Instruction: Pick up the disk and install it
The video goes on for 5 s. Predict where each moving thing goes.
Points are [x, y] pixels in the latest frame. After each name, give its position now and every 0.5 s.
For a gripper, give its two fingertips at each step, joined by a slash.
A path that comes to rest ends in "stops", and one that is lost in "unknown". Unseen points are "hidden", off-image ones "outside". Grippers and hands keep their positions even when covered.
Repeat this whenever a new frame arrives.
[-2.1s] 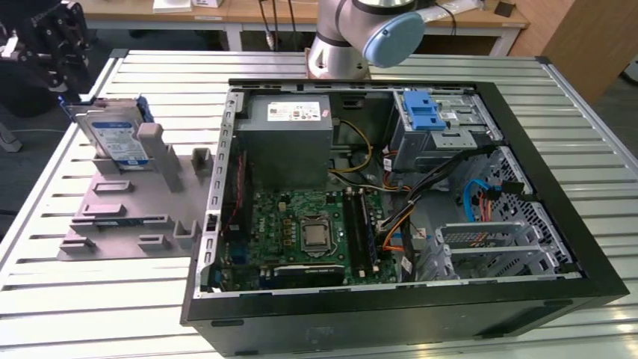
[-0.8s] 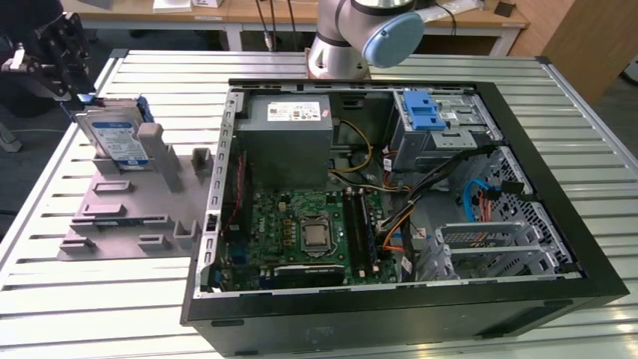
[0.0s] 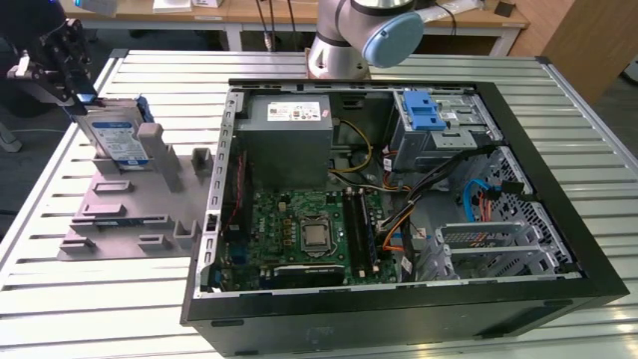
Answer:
gripper: [93, 100]/[83, 117] [95, 104]/[86, 121] [96, 108]/[87, 124] [96, 110]/[88, 126] [97, 112]/[89, 129] stops

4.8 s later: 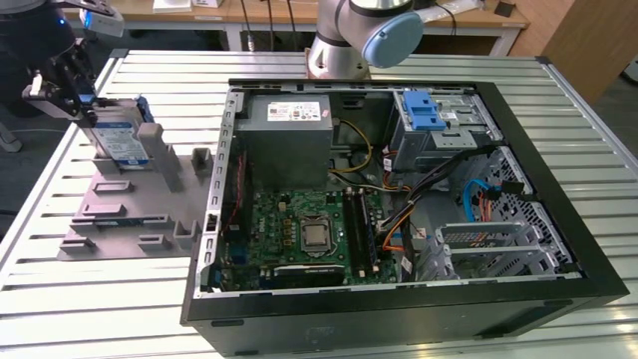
hard disk in blue caddy: [122, 136] [122, 136] [122, 135] [122, 135] [121, 133] [120, 132] [118, 129] [117, 126] [116, 123] [115, 121] [113, 118]
gripper: [99, 115]/[91, 130] [99, 116]/[92, 131] [99, 118]/[93, 130] [97, 116]/[91, 128] [97, 115]/[91, 127] [96, 114]/[90, 126] [94, 111]/[88, 123] [93, 108]/[86, 120] [91, 104]/[84, 116] [89, 102]/[82, 114] [87, 99]/[81, 111]

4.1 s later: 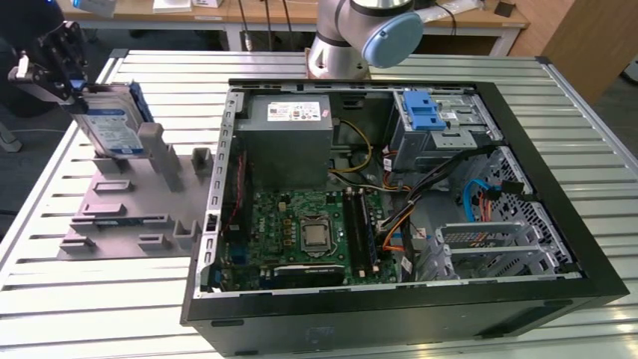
hard disk in blue caddy: [116, 123] [114, 120] [113, 118] [112, 115] [110, 113] [109, 110] [107, 107] [105, 104] [103, 101] [102, 98] [100, 94]
gripper: [90, 104]/[84, 116] [89, 101]/[82, 113] [87, 98]/[80, 110] [85, 95]/[79, 107] [84, 93]/[77, 105] [82, 91]/[75, 103] [81, 88]/[74, 100] [78, 84]/[71, 96] [77, 82]/[69, 94] [75, 79]/[68, 91] [71, 73]/[64, 85]

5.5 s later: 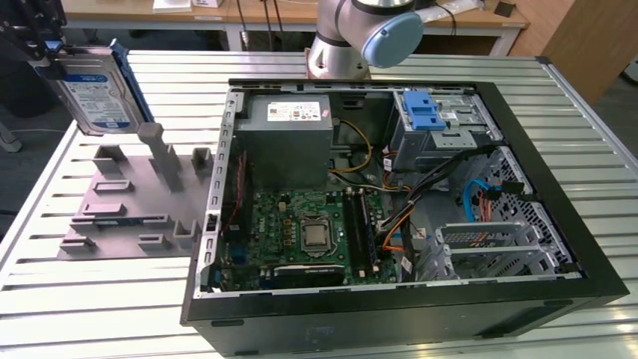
hard disk in blue caddy: [99, 91] [97, 89] [96, 87] [95, 84] [93, 82] [92, 79] [90, 75] [88, 72] [86, 68] [85, 64] [83, 61]
gripper: [70, 70]/[62, 82] [68, 68]/[60, 80] [67, 65]/[58, 77] [65, 62]/[57, 74] [63, 60]/[55, 71] [61, 56]/[53, 68] [59, 53]/[51, 65] [57, 49]/[48, 61] [54, 45]/[45, 57] [52, 41]/[43, 53] [50, 37]/[40, 49]

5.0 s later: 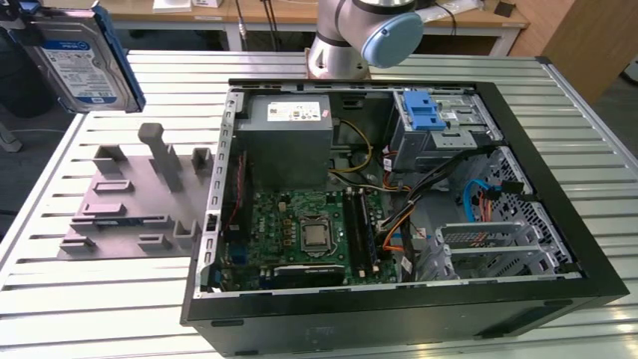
hard disk in blue caddy: [83, 61] [80, 56] [77, 51] [74, 46] [71, 40] [68, 36] [65, 34] [63, 32] [61, 30] [59, 31] [57, 33]
gripper: [50, 37]/[40, 49] [47, 33]/[37, 44] [43, 27]/[33, 38] [39, 20]/[29, 32] [35, 14]/[25, 25] [31, 7]/[21, 19] [27, 0]/[16, 12] outside/[14, 9] outside/[12, 11] [21, 1]/[9, 13] [18, 4]/[6, 16]

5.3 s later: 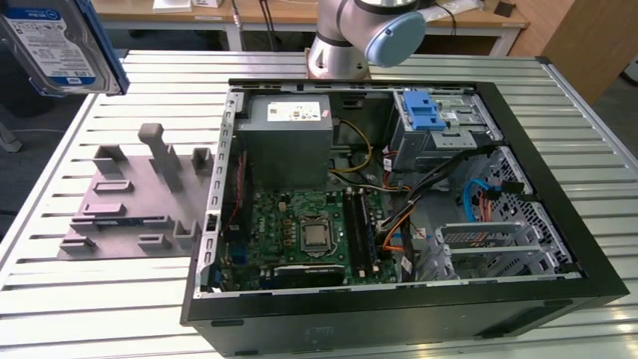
hard disk in blue caddy: [56, 35] [58, 38] [63, 40] [69, 41] [74, 42] [78, 41] [79, 39] [81, 37] [82, 34] [81, 28] [78, 21]
gripper: [16, 6]/[4, 18] [17, 8]/[5, 21] [23, 10]/[11, 23] [29, 11]/[17, 24] [35, 12]/[23, 25] [41, 14]/[30, 27] [49, 15]/[38, 28] [48, 11]/[37, 24] [44, 4]/[33, 17] outside/[27, 8] outside

